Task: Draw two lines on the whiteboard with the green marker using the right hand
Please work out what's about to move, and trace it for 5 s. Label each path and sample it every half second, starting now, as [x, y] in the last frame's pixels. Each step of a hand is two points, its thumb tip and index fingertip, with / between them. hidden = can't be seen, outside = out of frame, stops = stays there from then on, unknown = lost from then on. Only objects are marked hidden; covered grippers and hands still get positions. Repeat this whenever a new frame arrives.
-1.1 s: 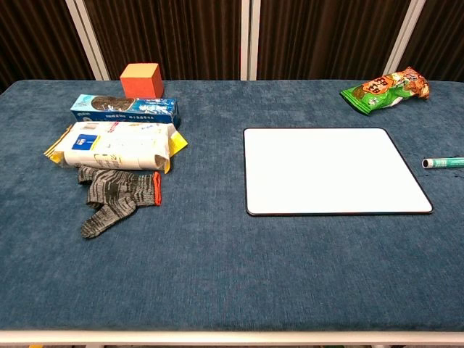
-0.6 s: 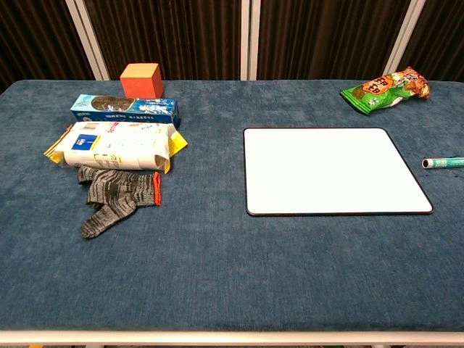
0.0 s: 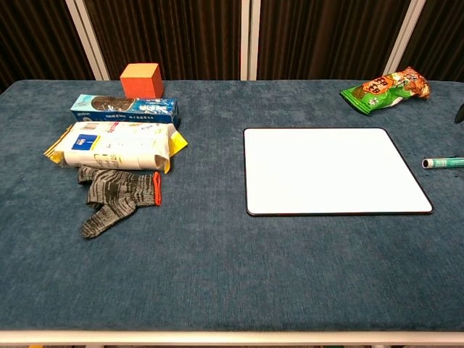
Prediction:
green and white marker: [450, 162] [450, 162] [450, 162] [449, 160] [447, 147] [358, 99] [310, 106] [298, 121] [299, 127] [333, 128] [306, 130]
right robot hand: [463, 147]/[455, 122] [450, 169]/[439, 152] [443, 167]/[435, 156] [440, 164]/[434, 157] [439, 152]/[431, 144] [359, 89]/[357, 76] [312, 93]/[313, 83] [300, 108]/[301, 99] [301, 115]/[302, 106] [335, 117]/[336, 108] [308, 118]/[309, 108]

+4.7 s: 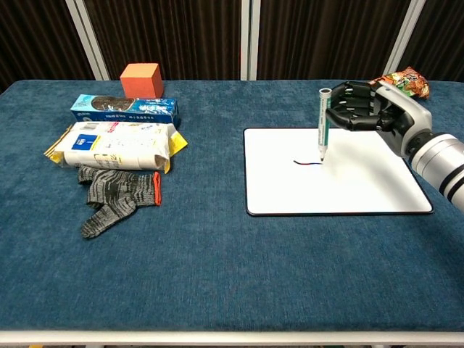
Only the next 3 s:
green and white marker: [324, 124] [291, 135] [330, 138] [371, 104] [385, 129] [381, 148] [374, 154]
right robot hand: [327, 111]/[328, 102] [292, 123]/[293, 114] [331, 126]/[331, 117] [374, 94]/[376, 83] [383, 132]/[376, 123] [377, 155]/[363, 147] [418, 132]/[395, 112]

